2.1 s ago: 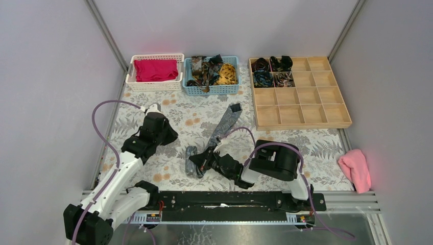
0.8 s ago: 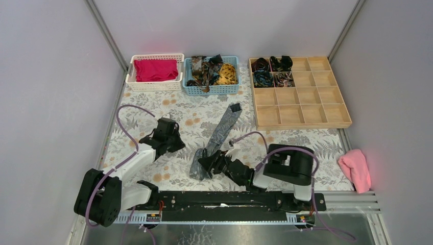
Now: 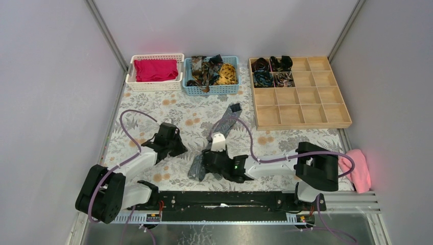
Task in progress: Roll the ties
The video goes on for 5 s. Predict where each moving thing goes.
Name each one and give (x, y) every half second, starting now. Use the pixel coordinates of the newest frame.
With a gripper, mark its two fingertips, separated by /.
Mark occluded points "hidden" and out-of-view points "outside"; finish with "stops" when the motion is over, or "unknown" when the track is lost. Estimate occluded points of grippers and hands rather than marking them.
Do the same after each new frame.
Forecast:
robot's right gripper: (206, 163)/(217, 159) (207, 165)/(219, 158) (209, 167)/(215, 164) (203, 164)/(203, 164) (199, 159)/(199, 159) (198, 158)/(198, 158) (192, 163)/(193, 163) (193, 165)/(200, 164) (197, 164)/(206, 162) (215, 153)/(216, 153) (223, 155)/(223, 155)

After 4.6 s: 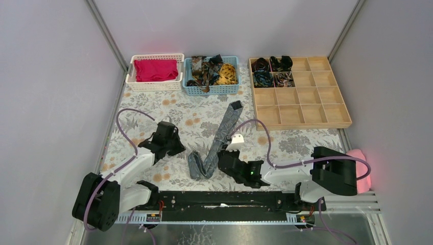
grey patterned tie: (216, 141) (214, 141) (212, 140) (210, 139) (207, 139) stops
robot's left gripper: (185, 148)/(185, 148) (189, 157)/(189, 157) (195, 156)/(195, 156) (201, 159)/(201, 159) (195, 153)/(195, 153) (187, 165)/(187, 165) (193, 174)/(193, 174) (189, 174)/(189, 174) (186, 155)/(186, 155) (172, 141)/(172, 141) (170, 141)/(170, 141)
robot's right gripper: (218, 153)/(218, 153) (223, 156)/(223, 156) (212, 153)/(212, 153) (206, 152)/(206, 152) (214, 156)/(214, 156) (207, 171)/(207, 171) (202, 173)/(202, 173) (204, 174)/(204, 174) (222, 174)/(230, 167) (210, 189)/(212, 175) (193, 190)/(194, 175)

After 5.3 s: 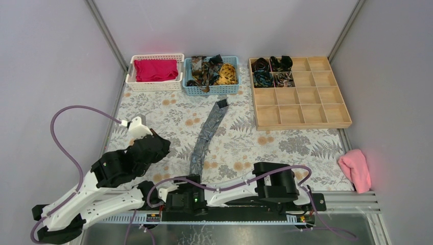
grey patterned tie: (206, 137) (207, 134) (210, 128) (211, 127) stops
robot's left gripper: (169, 142)/(169, 142) (165, 140)/(165, 140) (151, 130)/(151, 130) (157, 129)/(157, 129) (167, 130)/(167, 130) (185, 135)/(187, 135) (192, 138)/(200, 138) (190, 144)/(208, 145) (196, 138)/(214, 140) (194, 140)/(212, 143) (202, 143)/(208, 144)
robot's right gripper: (193, 188)/(193, 174) (193, 177)/(194, 166) (193, 169)/(194, 162) (192, 171)/(193, 166) (194, 157)/(196, 155) (200, 147)/(202, 147) (199, 140)/(200, 141) stops

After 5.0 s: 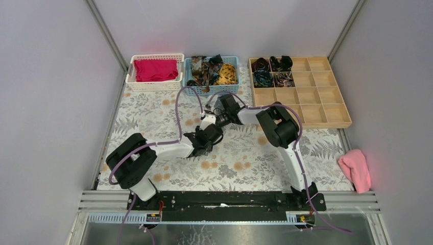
grey patterned tie: (214, 127) (215, 127) (216, 127) (218, 129) (220, 130) (220, 130) (221, 129) (222, 129) (223, 128) (225, 127) (227, 125)
robot's left gripper: (202, 142)/(208, 143) (202, 142)/(208, 143) (206, 145)/(211, 146) (208, 148)/(215, 150) (209, 152)/(219, 156) (210, 152)/(222, 156) (210, 150)/(224, 155) (211, 148)/(224, 152) (212, 145)/(225, 150) (214, 142)/(228, 146) (216, 140)/(230, 144)
robot's right gripper: (201, 139)/(202, 141) (202, 131)/(207, 135) (217, 118)/(223, 120) (233, 133)/(242, 130) (241, 144)/(248, 140) (243, 152)/(245, 151) (222, 177)/(229, 165) (208, 182)/(210, 168) (208, 165)/(209, 153) (211, 157)/(210, 145) (216, 152)/(216, 141)

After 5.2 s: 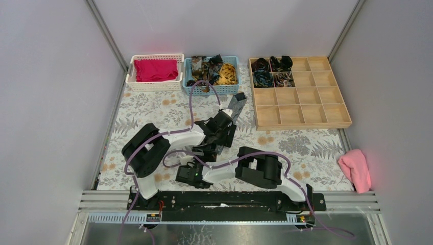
grey patterned tie: (228, 125) (228, 124) (229, 121) (230, 119) (218, 127) (217, 132) (218, 129) hidden hidden (219, 124) (219, 123)
robot's left gripper: (217, 140)/(230, 144) (217, 138)/(231, 142) (212, 137)/(226, 140) (209, 110)/(225, 111) (174, 109)/(190, 104) (172, 120)/(186, 116) (187, 128)/(204, 127) (200, 131)/(216, 137) (200, 130)/(215, 138) (205, 133)/(214, 138) (207, 132)/(215, 137)
robot's right gripper: (216, 152)/(216, 141) (217, 149)/(218, 140) (217, 146)/(219, 140) (217, 145)/(217, 143) (202, 156)/(203, 155) (207, 151)/(208, 151) (205, 138)/(206, 138) (207, 137)/(207, 137) (207, 137)/(207, 137) (207, 136)/(207, 137) (209, 133)/(212, 136)

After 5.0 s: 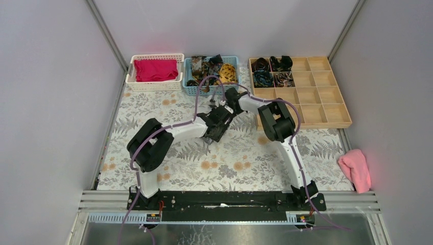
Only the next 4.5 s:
robot's left gripper: (207, 132)/(215, 137) (211, 130)/(218, 134) (211, 130)/(217, 132) (212, 130)/(217, 132) (212, 130)/(217, 133) (212, 130)/(217, 133) (213, 130)/(218, 132) (214, 129)/(219, 131) (215, 127)/(220, 129) (216, 125)/(221, 128)
robot's right gripper: (209, 134)/(211, 136) (215, 125)/(219, 128) (228, 109)/(234, 112) (244, 116)/(263, 111) (236, 133)/(254, 123) (220, 160)/(225, 145) (205, 150)/(207, 137) (210, 143)/(212, 131) (213, 138)/(214, 128) (216, 131)/(216, 127)

